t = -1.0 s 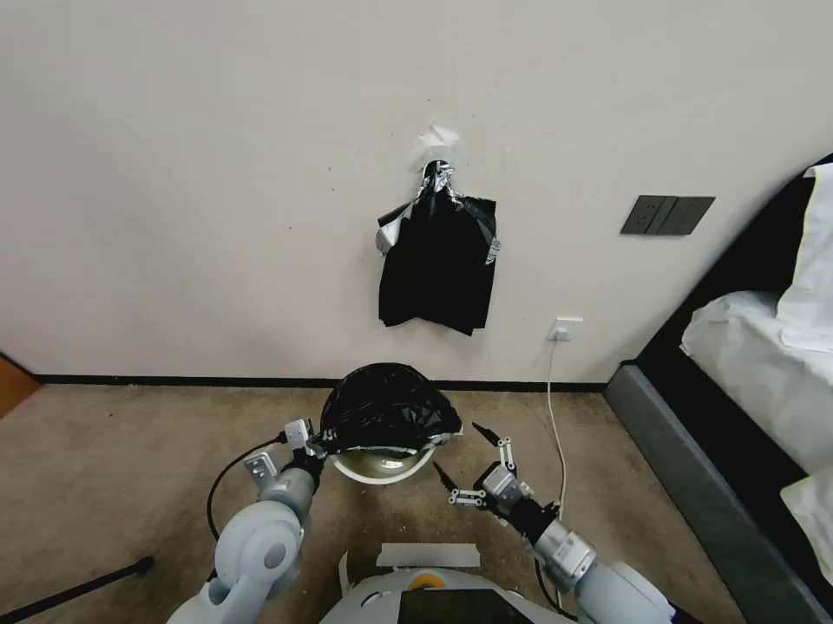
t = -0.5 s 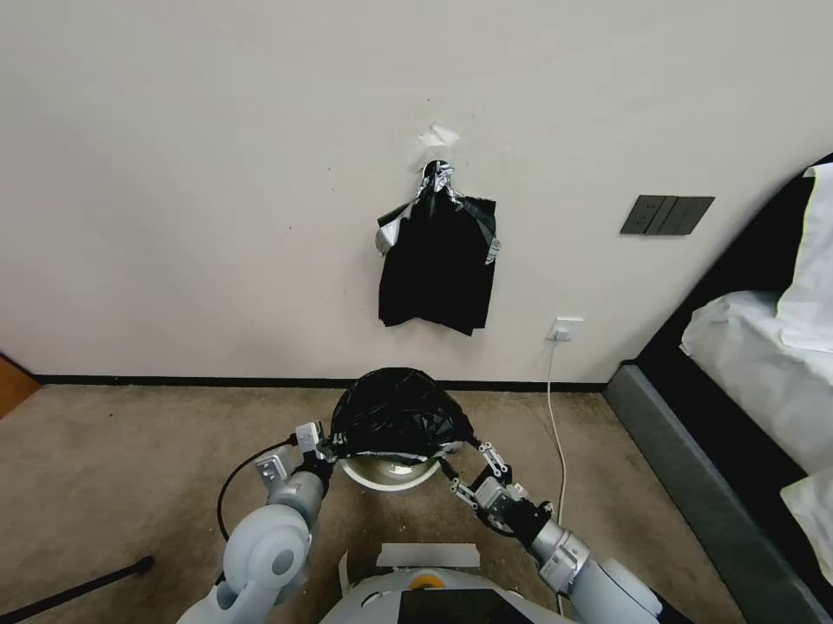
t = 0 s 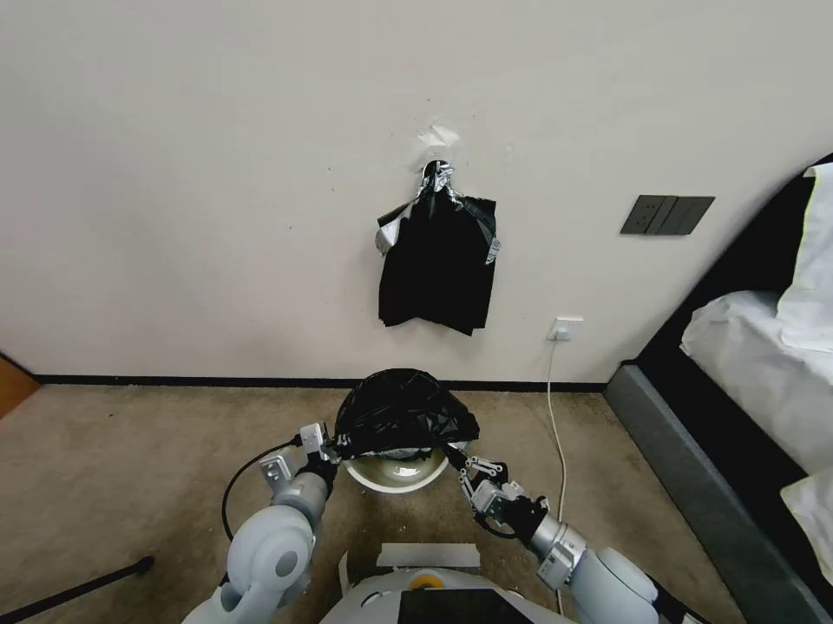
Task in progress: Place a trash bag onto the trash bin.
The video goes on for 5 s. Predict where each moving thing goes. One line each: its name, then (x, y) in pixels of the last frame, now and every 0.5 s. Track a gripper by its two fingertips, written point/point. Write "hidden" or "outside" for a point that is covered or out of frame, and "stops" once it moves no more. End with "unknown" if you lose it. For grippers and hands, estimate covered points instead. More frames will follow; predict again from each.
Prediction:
black trash bag: (405, 415) (398, 423) (399, 430) (406, 434) (404, 429) (412, 430) (422, 433) (433, 436) (439, 439) (443, 441) (448, 444)
white round trash bin: (397, 435) (395, 430) (398, 430) (406, 434) (404, 432) (411, 434) (421, 437) (431, 440) (437, 442) (442, 445) (447, 447)
robot's left gripper: (350, 427)/(351, 427) (347, 424)/(348, 423) (352, 427)/(353, 427) (361, 435)/(362, 434) (357, 433)/(357, 433) (342, 423)/(343, 422) (353, 418)/(354, 418) (380, 418)/(381, 418) (394, 421)/(394, 421) stops
robot's right gripper: (441, 445)/(440, 446) (423, 471)/(423, 472) (414, 507)/(413, 508) (417, 503)/(417, 503) (429, 489)/(429, 489) (444, 488)/(429, 512) (444, 467)/(433, 478) (431, 447)/(431, 447) (421, 445)/(421, 445) (425, 442)/(425, 442) (431, 429)/(431, 429)

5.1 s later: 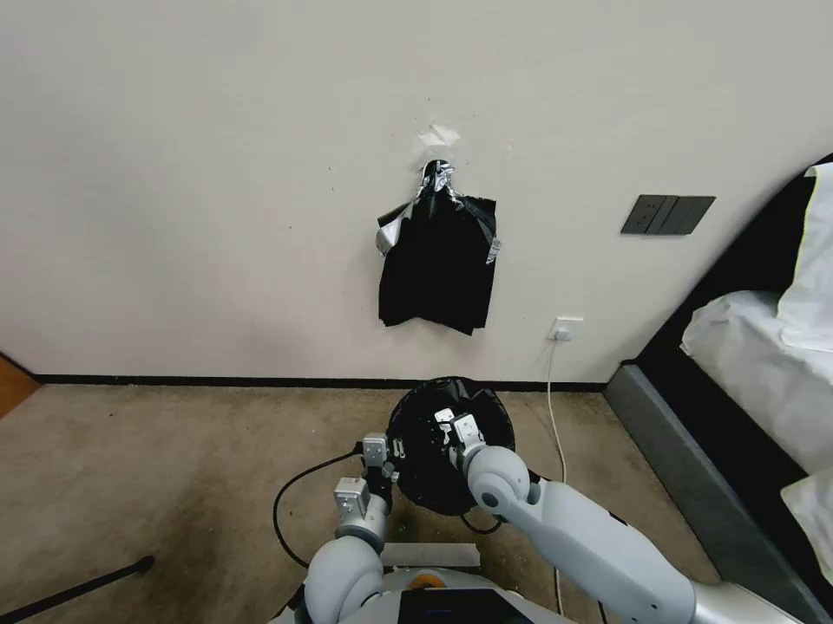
black trash bag: (449, 445) (452, 445) (450, 442) (454, 446) (458, 451) (461, 455) (461, 459) (452, 457) (442, 455) (428, 456) (425, 458)
white round trash bin: (448, 447) (450, 447) (449, 445) (453, 449) (456, 453) (458, 457) (459, 460) (450, 459) (440, 458) (426, 459) (424, 463)
robot's left gripper: (399, 423)/(399, 423) (400, 424)/(401, 424) (399, 423)/(399, 423) (402, 423)/(403, 423) (405, 426)/(406, 426) (408, 428)/(408, 428) (410, 429)/(411, 429) (405, 432)/(406, 432) (394, 443)/(395, 442) (381, 461)/(381, 461) (374, 464)/(384, 459)
robot's right gripper: (431, 427)/(431, 427) (432, 426)/(431, 426) (433, 425)/(432, 425) (434, 427)/(434, 427) (434, 426)/(434, 426) (434, 430)/(434, 431) (435, 438)/(435, 438) (435, 436)/(435, 436) (435, 441)/(417, 448) (457, 445)/(419, 462) (462, 447)/(424, 463)

